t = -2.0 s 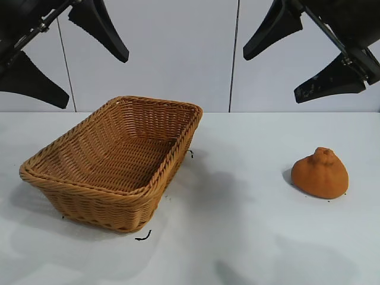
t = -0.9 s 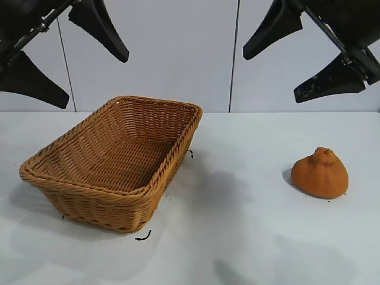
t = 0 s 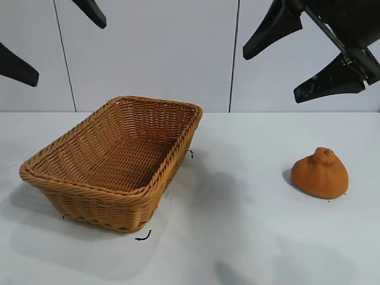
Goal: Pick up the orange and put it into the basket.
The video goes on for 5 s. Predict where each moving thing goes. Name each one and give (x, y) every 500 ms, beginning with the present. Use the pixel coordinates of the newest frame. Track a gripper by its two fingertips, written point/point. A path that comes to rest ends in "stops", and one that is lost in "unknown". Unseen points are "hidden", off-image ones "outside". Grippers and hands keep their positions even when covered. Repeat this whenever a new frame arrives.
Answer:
brown wicker basket: (113, 163) (113, 163) (113, 163) (113, 163) (113, 163) (113, 163) (113, 163) (115, 163) (130, 156) (146, 136) (146, 157)
left gripper: (36, 84)/(104, 26) (2, 118)/(78, 57) (24, 168)/(89, 109) (46, 217)/(99, 161) (52, 234)/(98, 180) (58, 231)/(94, 187) (63, 224)/(92, 190) (66, 221)/(88, 190) (70, 196)/(76, 179) (59, 151)/(67, 140) (55, 140)/(70, 146)

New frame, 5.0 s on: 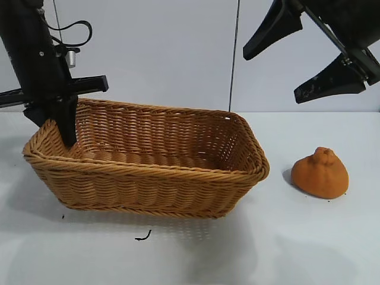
brown wicker basket: (146, 159) (159, 174) (160, 178) stops
left gripper: (55, 139)/(70, 146) (68, 159)/(85, 167) (58, 165)/(97, 165) (42, 141)/(103, 129) (25, 66)/(85, 59) outside outside outside outside outside outside
right gripper: (245, 57)/(296, 99) (245, 57)/(296, 99) (245, 57)/(296, 99) (245, 57)/(296, 99) (245, 57)/(296, 99) (246, 58)/(297, 100) (246, 59)/(297, 101) (246, 59)/(297, 101) (252, 66)/(306, 101) (312, 57)/(365, 70) (318, 88)/(372, 95)

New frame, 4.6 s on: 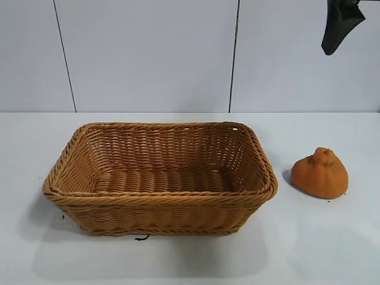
orange with knobby top: (320, 174) (320, 174) (320, 174) (322, 168) (324, 160) (326, 151) (339, 114) (287, 96) (202, 114) (165, 146) (153, 177)
right gripper: (327, 54)/(379, 62) (315, 96)/(369, 103) (304, 138)/(359, 145) (306, 149)/(354, 150) (312, 149)/(351, 145) (318, 149)/(348, 139) (331, 115)/(359, 101) (278, 97)/(309, 81) (195, 115)/(221, 100) (151, 143)/(187, 130) (128, 159)/(182, 148)

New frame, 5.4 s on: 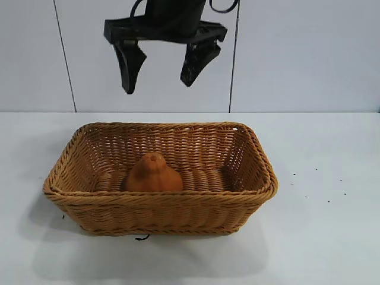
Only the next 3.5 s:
right gripper: (129, 93)/(187, 85) (202, 65)/(253, 59) (291, 59)/(344, 57) (317, 90)/(376, 88) outside outside outside outside

